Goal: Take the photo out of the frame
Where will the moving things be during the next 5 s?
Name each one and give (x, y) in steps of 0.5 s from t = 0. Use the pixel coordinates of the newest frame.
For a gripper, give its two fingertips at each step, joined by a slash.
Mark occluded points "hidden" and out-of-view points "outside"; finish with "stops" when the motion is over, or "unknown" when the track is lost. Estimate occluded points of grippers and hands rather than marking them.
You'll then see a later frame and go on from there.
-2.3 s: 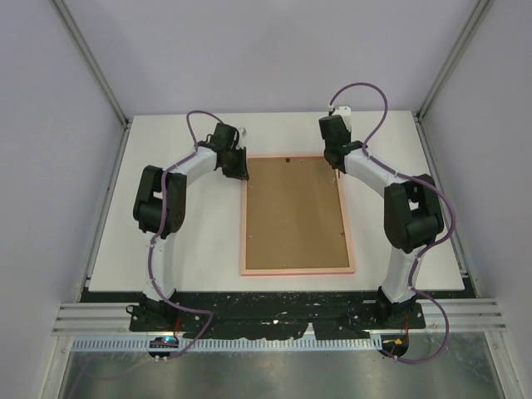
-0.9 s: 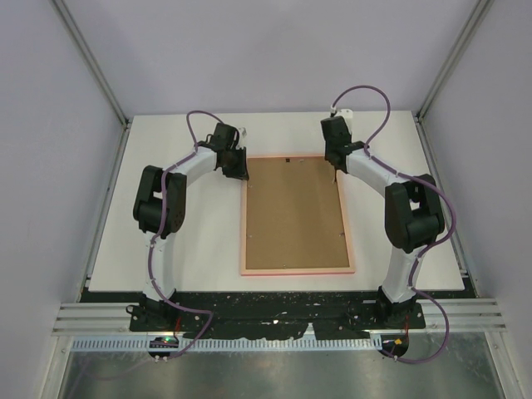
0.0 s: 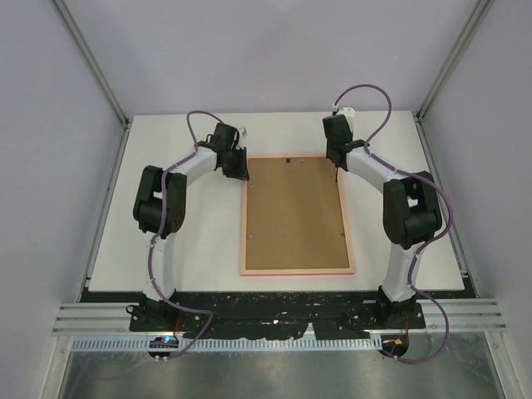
red-handled screwdriver: (338, 165) (337, 165) (336, 169) (335, 196) (334, 217) (336, 222) (337, 227) stops
robot's right gripper: (335, 152)/(342, 152) (334, 151)/(341, 152) (332, 156)/(339, 155) (324, 192)/(329, 188) (320, 217)/(323, 211) (322, 217)/(324, 211) (324, 227)/(326, 221) (326, 222)/(329, 216) (329, 220)/(333, 214) (329, 216)/(333, 210) (322, 221)/(325, 214)

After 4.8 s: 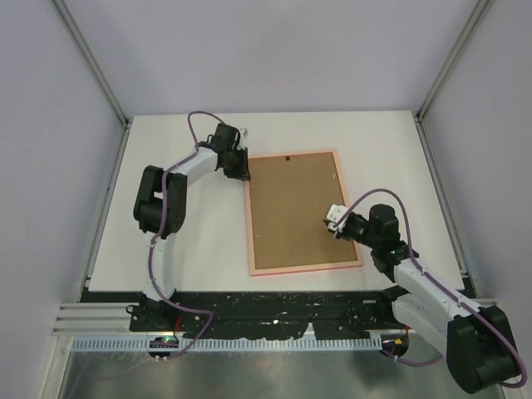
red-handled screwdriver: (340, 230) (336, 221) (331, 206) (329, 184) (332, 163) (324, 159) (324, 160) (324, 162) (319, 171) (318, 178) (318, 184)
robot's left gripper: (246, 178)/(250, 178) (247, 179)/(250, 179) (247, 179)/(250, 178) (245, 174)/(254, 173) (269, 160)/(276, 164) (298, 183)/(302, 186) (308, 190)/(311, 192) (310, 194)/(310, 194) (302, 201)/(302, 201) (297, 211)/(297, 211) (299, 213)/(299, 213)
robot's right gripper: (325, 219)/(328, 213) (320, 223)/(322, 216) (313, 194)/(316, 188) (308, 179)/(312, 174) (316, 146)/(319, 146) (311, 141)/(313, 142) (311, 142)/(313, 143) (310, 146)/(312, 147) (310, 174)/(313, 167) (312, 187)/(313, 183) (310, 184)/(310, 181)

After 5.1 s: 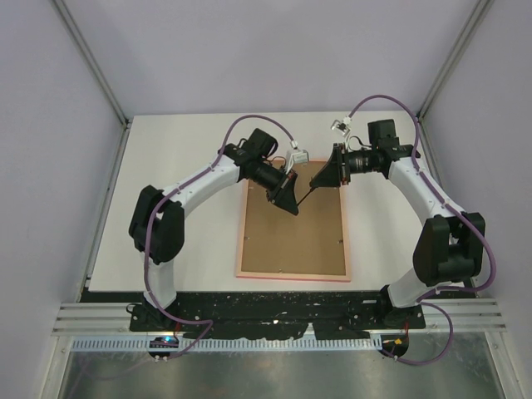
red-handled screwdriver: (318, 185) (321, 195) (339, 219) (345, 230) (347, 232) (349, 235) (349, 238) (349, 240) (347, 240) stops
robot's left gripper: (299, 213)/(299, 213) (291, 203)/(294, 207) (255, 189)/(264, 194) (242, 198)/(252, 202) (240, 204)/(249, 207) stops
robot's right gripper: (310, 184)/(311, 182) (314, 195)/(315, 192) (331, 220)/(333, 214) (337, 231)/(339, 225) (337, 233)/(340, 226) (341, 238)/(342, 231) (340, 242)/(341, 235) stops

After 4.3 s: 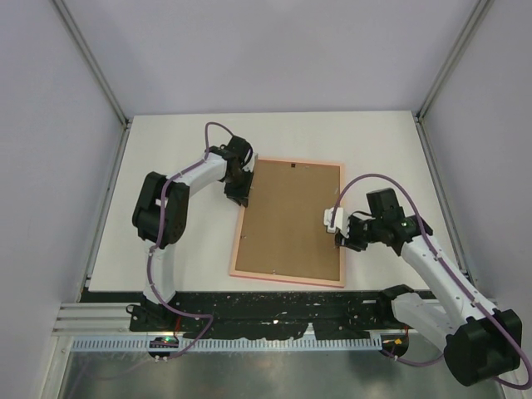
pink picture frame: (292, 219) (292, 219) (292, 219) (293, 215) (294, 212) (295, 210) (297, 208) (299, 206) (299, 206) (291, 214) (284, 219)
red-handled screwdriver: (347, 240) (345, 241) (343, 242) (342, 244) (341, 247) (342, 249) (343, 251) (343, 253) (342, 254) (336, 239) (336, 224)
robot's left gripper: (243, 205)/(246, 205) (244, 205)/(247, 205) (244, 205)/(247, 205) (244, 203)/(247, 204) (245, 202)/(248, 203) (247, 200)/(250, 201) (248, 199)/(251, 201) (250, 197)/(253, 198) (252, 196)/(254, 198) (240, 194)/(249, 199) (244, 194)/(253, 199)
robot's right gripper: (336, 243)/(337, 235) (338, 243)/(338, 236) (339, 244)/(339, 236) (338, 241)/(338, 234) (335, 240)/(334, 233) (333, 242)/(331, 235) (334, 243)/(332, 236) (334, 247)/(331, 241) (333, 247)/(330, 242) (325, 234)/(325, 226) (325, 227)/(327, 220)

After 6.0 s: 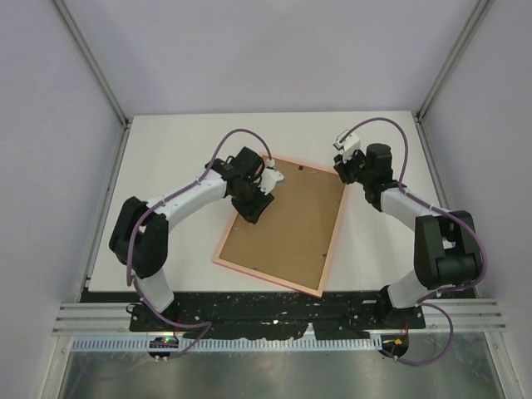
pink picture frame: (284, 219) (284, 219) (284, 219) (290, 216) (295, 213) stops
red-handled screwdriver: (344, 171) (344, 167) (345, 164) (346, 160) (345, 159) (336, 174) (330, 188) (327, 191) (324, 194) (320, 198) (316, 201)
robot's left gripper: (249, 213)/(256, 221) (250, 213)/(257, 222) (251, 212)/(258, 220) (255, 207)/(262, 216) (267, 203)/(273, 213) (292, 197)/(297, 205) (302, 202)/(305, 210) (309, 208)/(310, 210) (302, 216)/(302, 216) (295, 223)/(295, 224) (296, 224)/(296, 225)
robot's right gripper: (335, 167)/(340, 163) (338, 156)/(343, 152) (335, 158)/(340, 154) (338, 154)/(343, 150) (333, 153)/(337, 150) (323, 174)/(325, 171) (320, 177)/(320, 175) (317, 178)/(317, 176) (316, 189)/(317, 180) (311, 214)/(310, 204) (308, 208)/(308, 204)

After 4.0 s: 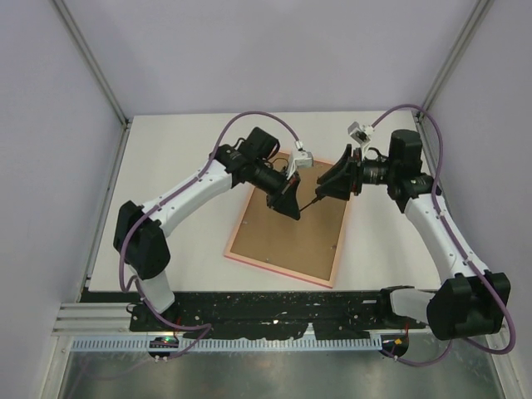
red-handled screwdriver: (323, 195) (319, 198) (315, 202) (322, 213) (335, 232) (343, 243) (345, 242) stops
robot's left gripper: (300, 217)/(300, 217) (295, 224)/(295, 224) (296, 224)/(296, 225) (289, 219)/(291, 226) (271, 236)/(273, 246) (278, 260)/(277, 272) (275, 267)/(273, 279) (277, 265)/(275, 276) (279, 267)/(278, 274) stops
robot's right gripper: (316, 191)/(317, 181) (311, 214)/(310, 204) (308, 208)/(308, 204) (310, 214)/(311, 208) (329, 238)/(330, 231) (335, 249)/(337, 243) (338, 248)/(340, 242) (340, 243)/(342, 237) stops

